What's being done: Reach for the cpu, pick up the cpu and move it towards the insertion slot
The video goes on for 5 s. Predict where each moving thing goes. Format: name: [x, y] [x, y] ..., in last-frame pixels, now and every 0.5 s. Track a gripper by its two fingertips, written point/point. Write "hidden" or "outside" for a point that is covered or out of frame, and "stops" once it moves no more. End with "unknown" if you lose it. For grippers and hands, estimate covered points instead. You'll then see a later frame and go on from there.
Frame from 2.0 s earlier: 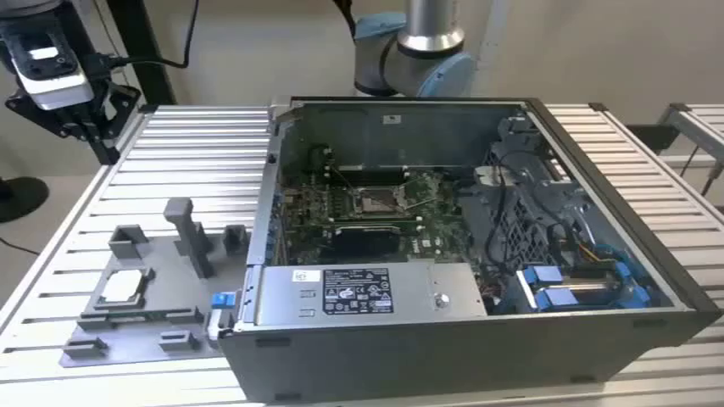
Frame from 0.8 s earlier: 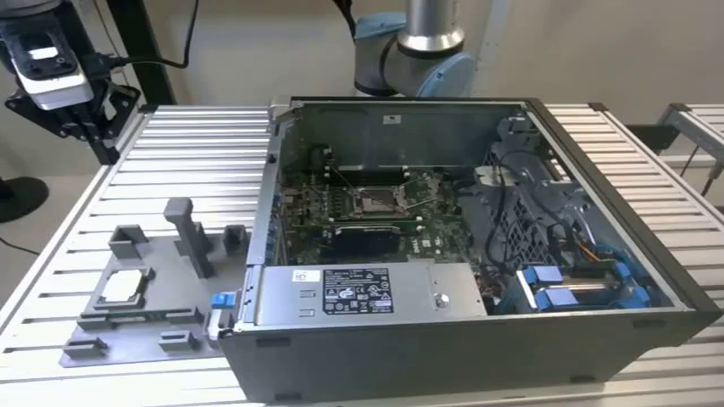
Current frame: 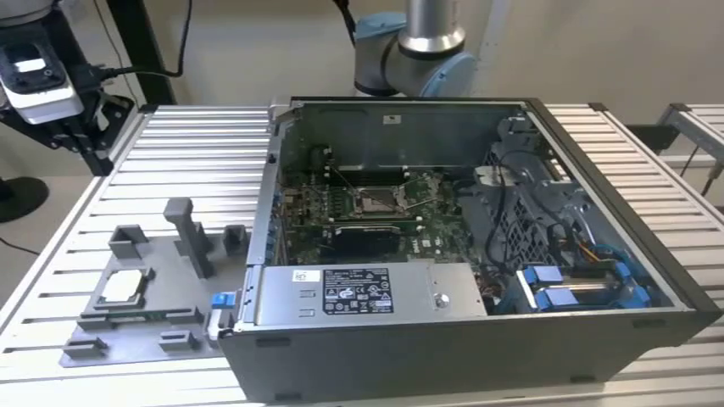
gripper: [102, 169]/[102, 169] [93, 183]/[93, 183] [83, 189]/[83, 189] [79, 190]/[79, 190] [113, 180]/[31, 183] [113, 180]/[31, 183] [113, 180]/[30, 183] [112, 180]/[30, 183] [114, 182]/[32, 185] [119, 187]/[38, 190] [123, 192]/[43, 195]

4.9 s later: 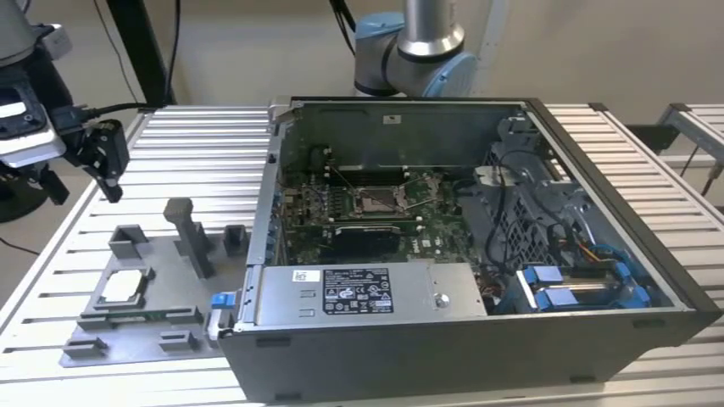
gripper: [122, 191]/[42, 194] [125, 195]/[46, 198] [127, 199]/[49, 201] [129, 203]/[52, 205] [131, 206]/[55, 209] [133, 210]/[57, 213] [135, 213]/[60, 216] [136, 217]/[62, 220] [138, 220]/[64, 223] [140, 223]/[67, 226] [141, 225]/[68, 228]

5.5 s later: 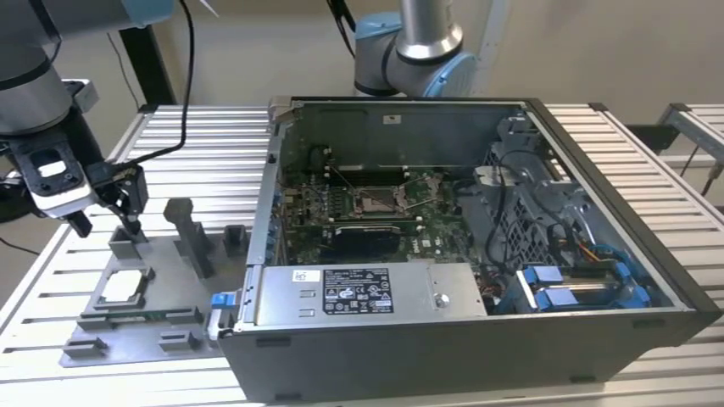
gripper: [141, 226]/[69, 229] [142, 228]/[71, 232] [144, 232]/[73, 235] [146, 235]/[75, 238] [147, 237]/[77, 241] [148, 240]/[79, 243] [150, 245]/[81, 248] [149, 254]/[80, 257] [148, 262]/[78, 266] [148, 267]/[79, 271] [148, 271]/[79, 275]

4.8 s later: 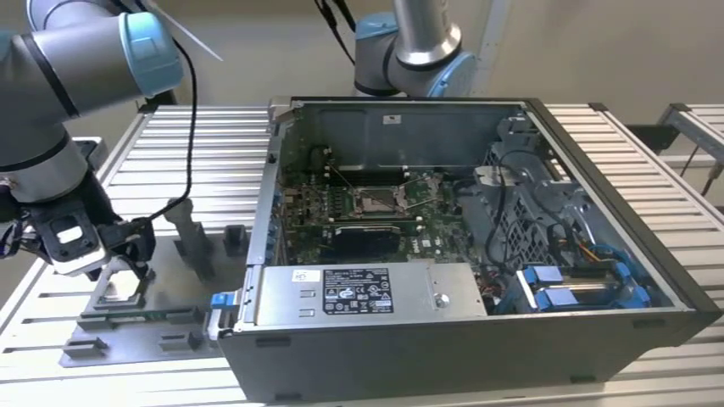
silver square CPU: [122, 285] [122, 285] [122, 285] [122, 285] [122, 285] [122, 285] [120, 285] [118, 282] [113, 275] [105, 265] [97, 255]
gripper: [148, 270]/[79, 274] [148, 273]/[80, 277] [148, 276]/[80, 280] [149, 277]/[82, 281] [150, 279]/[83, 283] [150, 279]/[83, 283] [120, 286]/[120, 286] [120, 285]/[120, 285] [113, 276]/[113, 276] [106, 266]/[106, 266] [100, 258]/[100, 258]

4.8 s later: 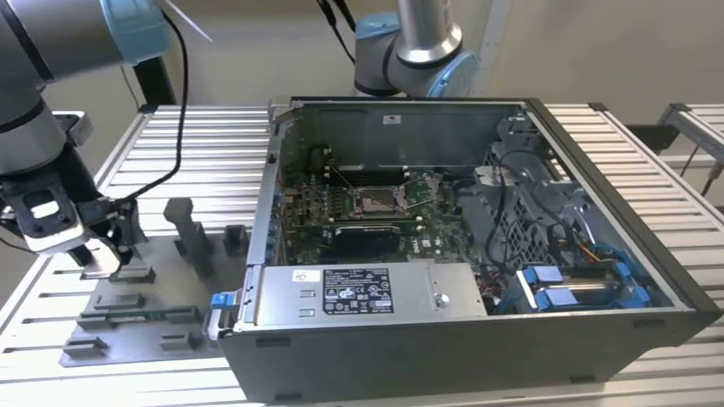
silver square CPU: [101, 259] [93, 249] [84, 239] [76, 229] [68, 219] [57, 206] [46, 193] [38, 183] [37, 182] stops
gripper: [102, 260]/[102, 260] [97, 254]/[97, 254] [89, 243]/[89, 243] [81, 231]/[81, 231] [71, 218]/[71, 218] [61, 203]/[61, 203] [50, 188]/[50, 188] [44, 179]/[44, 179] [44, 178]/[44, 178] stops

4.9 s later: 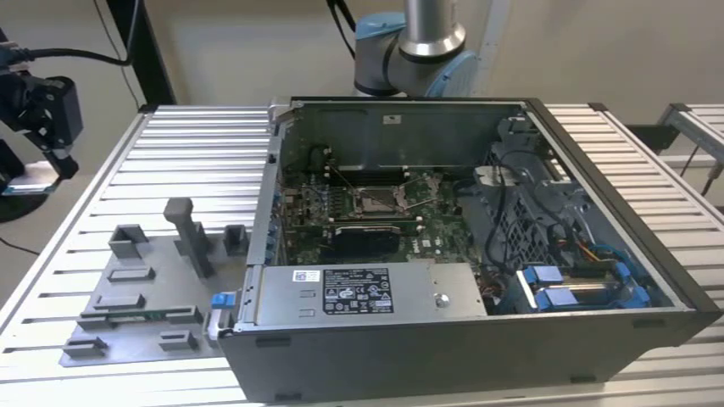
silver square CPU: [34, 179] [31, 175] [28, 172] [25, 170] [28, 169] [34, 168] [46, 168] [59, 168] [71, 167] [83, 167] [93, 166]
gripper: [41, 175]/[41, 175] [39, 171]/[39, 171] [36, 168]/[36, 168] [35, 166]/[35, 166] [35, 166]/[35, 166] [43, 166]/[43, 166] [53, 165]/[53, 165] [65, 165]/[65, 165] [77, 165]/[77, 165] [89, 165]/[89, 165] [101, 164]/[101, 164]

